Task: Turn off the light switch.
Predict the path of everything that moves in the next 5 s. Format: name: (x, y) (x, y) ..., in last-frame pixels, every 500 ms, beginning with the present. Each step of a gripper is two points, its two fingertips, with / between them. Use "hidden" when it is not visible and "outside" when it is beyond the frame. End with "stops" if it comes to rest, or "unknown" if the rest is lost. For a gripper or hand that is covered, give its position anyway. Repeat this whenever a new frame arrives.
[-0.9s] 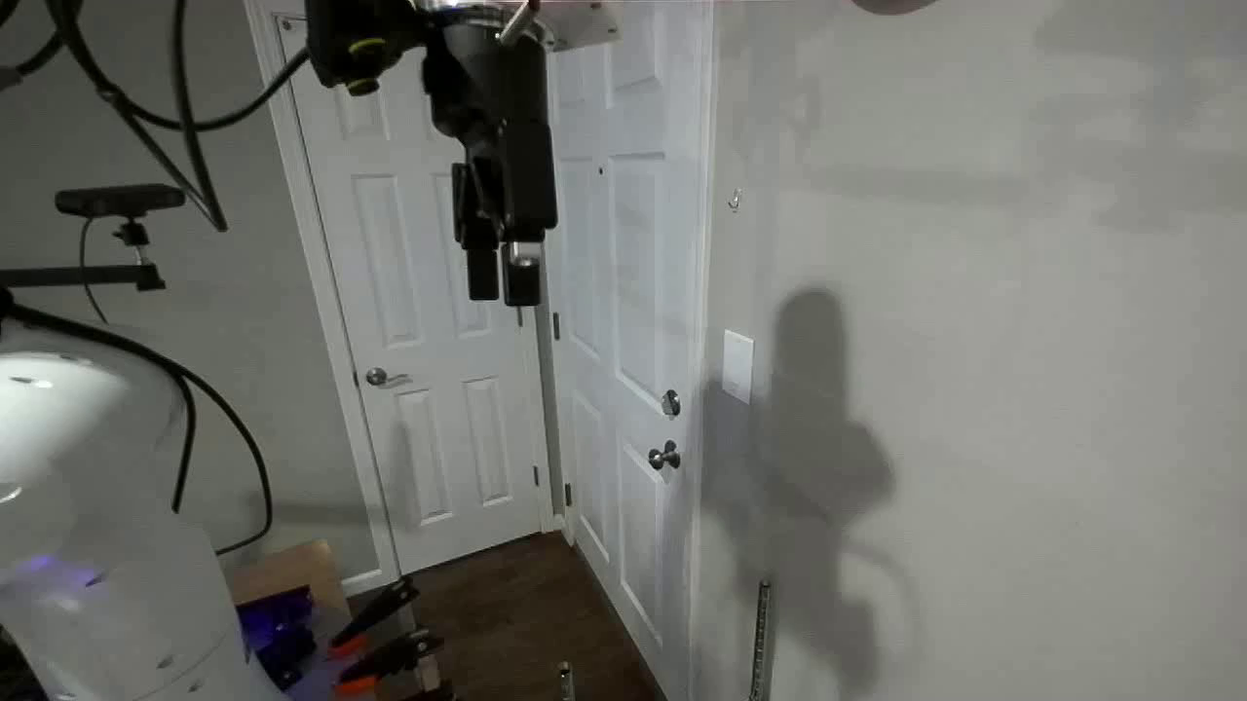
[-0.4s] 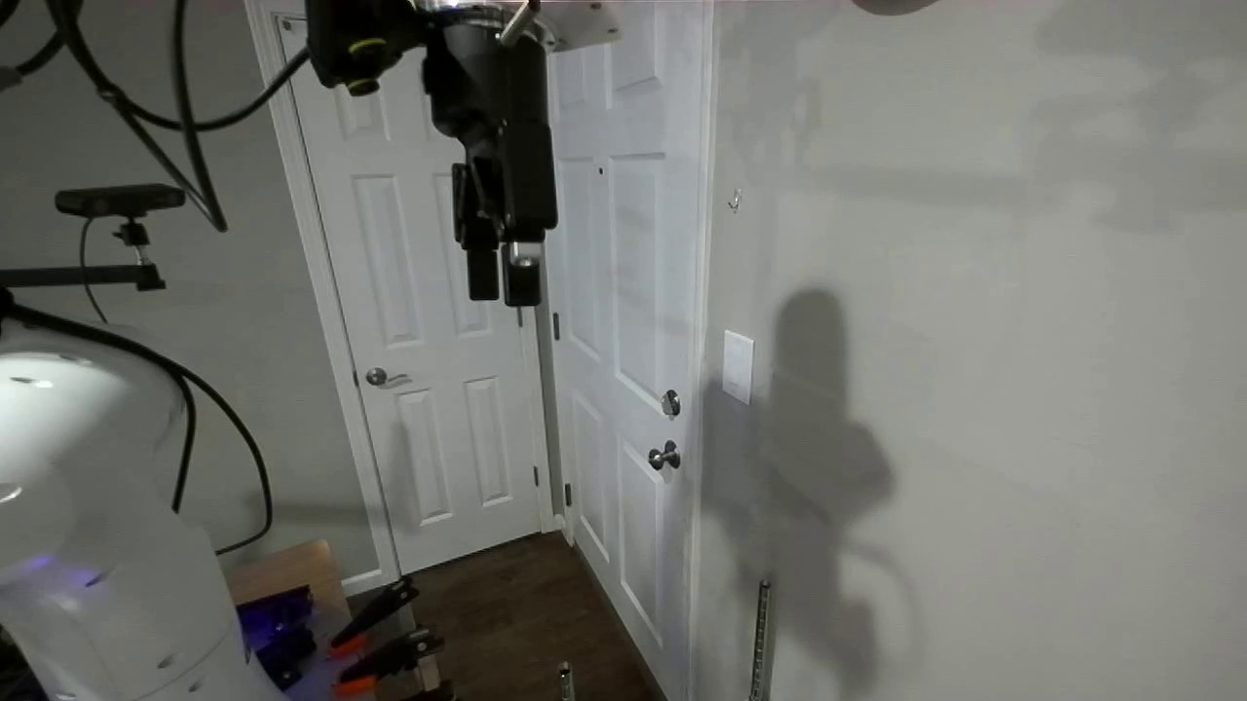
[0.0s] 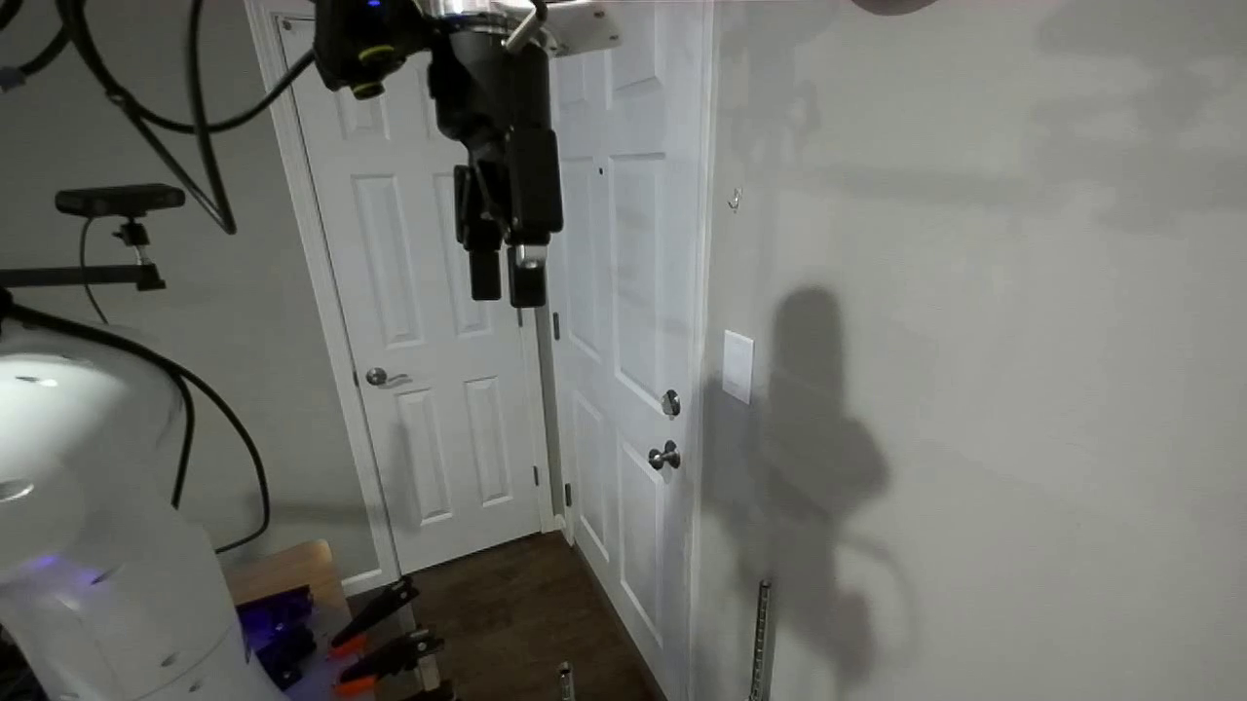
black robot gripper: (487, 296)/(528, 304) (520, 301)/(577, 311) (551, 317)/(608, 331) (599, 327)/(652, 342) (620, 328)/(671, 342) (640, 329)/(689, 341) (655, 341)/(698, 343) (666, 364)/(699, 347) (678, 384)/(701, 351) (694, 387)/(712, 357) (709, 389)/(723, 362)

